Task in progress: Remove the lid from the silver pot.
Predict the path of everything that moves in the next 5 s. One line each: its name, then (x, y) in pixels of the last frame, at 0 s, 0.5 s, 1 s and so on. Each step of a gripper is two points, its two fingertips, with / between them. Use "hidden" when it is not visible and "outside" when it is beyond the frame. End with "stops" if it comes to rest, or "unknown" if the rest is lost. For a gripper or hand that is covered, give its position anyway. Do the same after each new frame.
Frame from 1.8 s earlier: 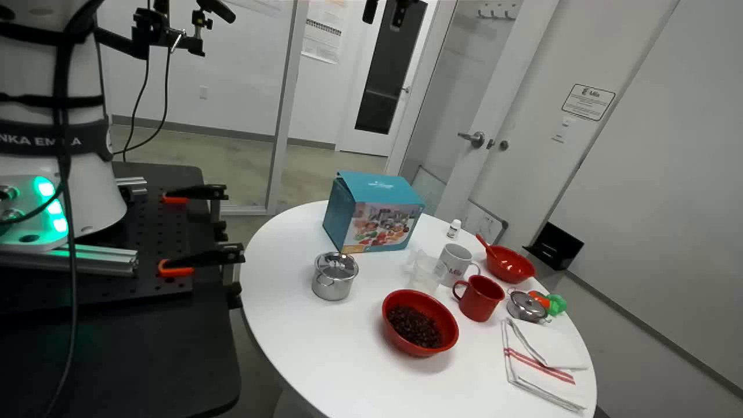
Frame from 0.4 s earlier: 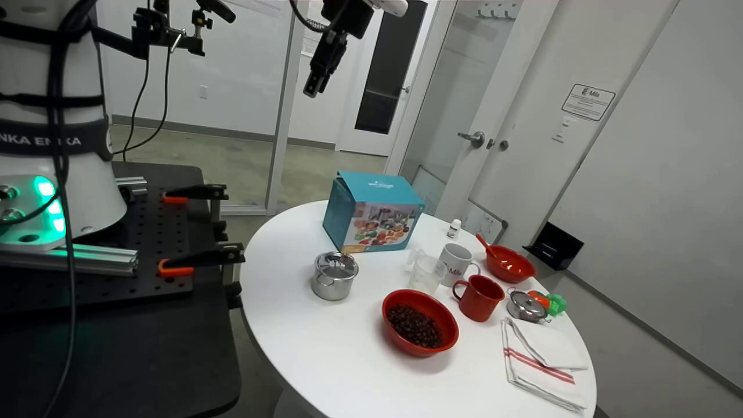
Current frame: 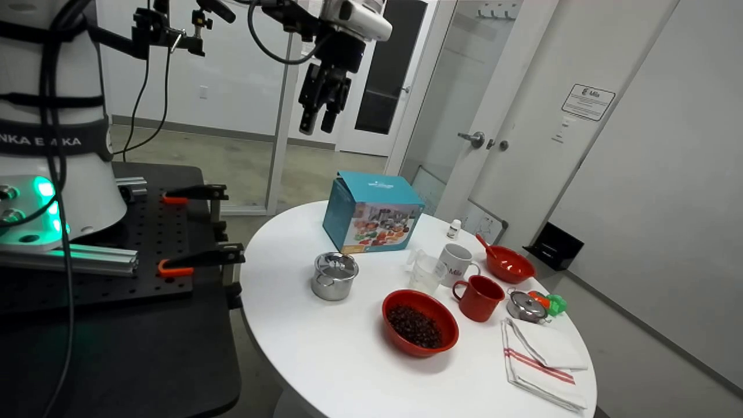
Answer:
gripper: (309, 134)/(328, 132) (313, 140)/(335, 140) (331, 153)/(352, 151) (327, 188)/(348, 184) (334, 220)/(349, 215) (329, 245)/(346, 243) (322, 248)/(342, 246) (324, 250)/(348, 248) (328, 255)/(352, 252) (319, 263)/(337, 261) (320, 263)/(324, 263)

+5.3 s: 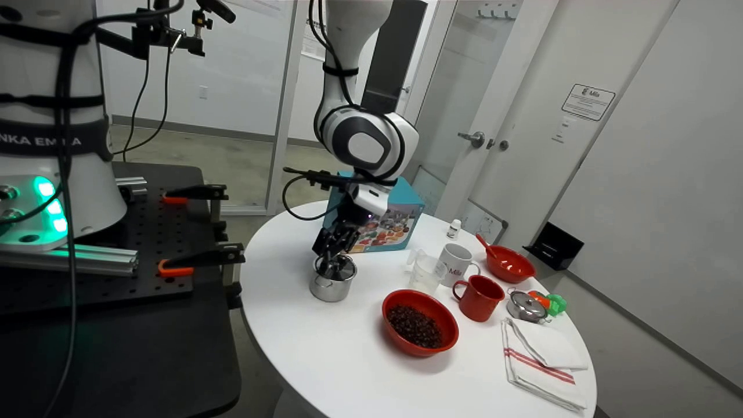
gripper: (325, 264)/(325, 264) (328, 262)/(342, 260) (333, 270)/(351, 266) (340, 267)/(351, 265) (351, 262)/(370, 258) (363, 244)/(378, 239) (336, 236)/(359, 240) (332, 228)/(362, 241) (322, 229)/(353, 247) (314, 238)/(344, 258) (318, 246)/(349, 266)

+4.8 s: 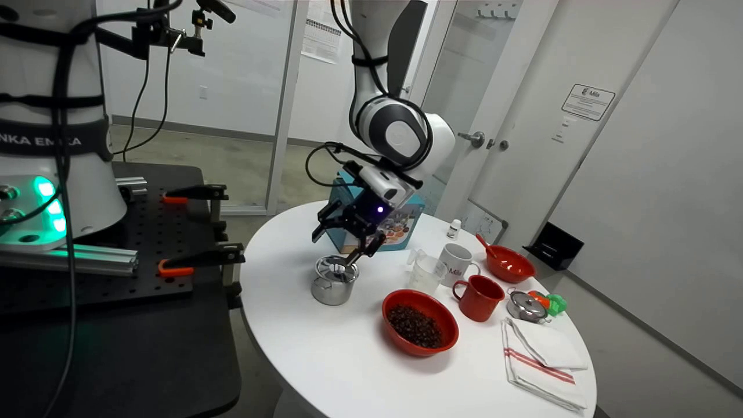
gripper: (315, 243)/(346, 263) (324, 251)/(355, 270) (329, 257)/(360, 275) (331, 257)/(361, 275) (338, 241)/(369, 259) (325, 234)/(355, 251) (317, 234)/(349, 252) (319, 236)/(352, 251) (336, 235)/(369, 242) (332, 237)/(365, 244) (335, 255)/(368, 262)

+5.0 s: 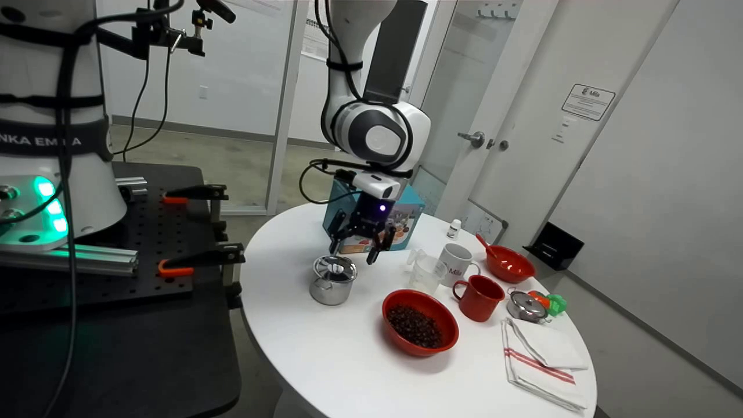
silver pot lid: (336, 268) (336, 268) (336, 268) (336, 268) (336, 269) (336, 269) (332, 268) (332, 263) (354, 244) (380, 236) (374, 254)
gripper: (335, 255)/(368, 262) (339, 262)/(373, 266) (337, 258)/(370, 261) (331, 259)/(365, 262) (327, 265)/(363, 270) (339, 273)/(359, 276) (336, 271)/(356, 274) (331, 268)/(351, 273) (358, 245)/(377, 251) (387, 238)/(405, 243) (385, 250)/(401, 254)

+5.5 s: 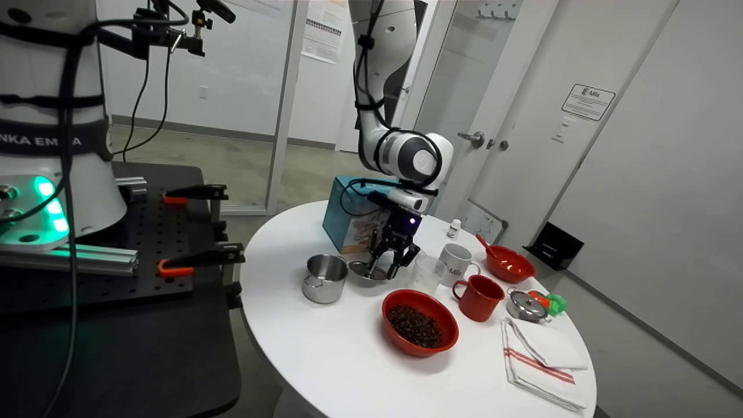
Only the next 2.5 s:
gripper: (372, 273)/(389, 278) (375, 278)/(392, 283) (373, 273)/(400, 281) (378, 270)/(409, 276) (380, 262)/(411, 267) (380, 262)/(411, 268)

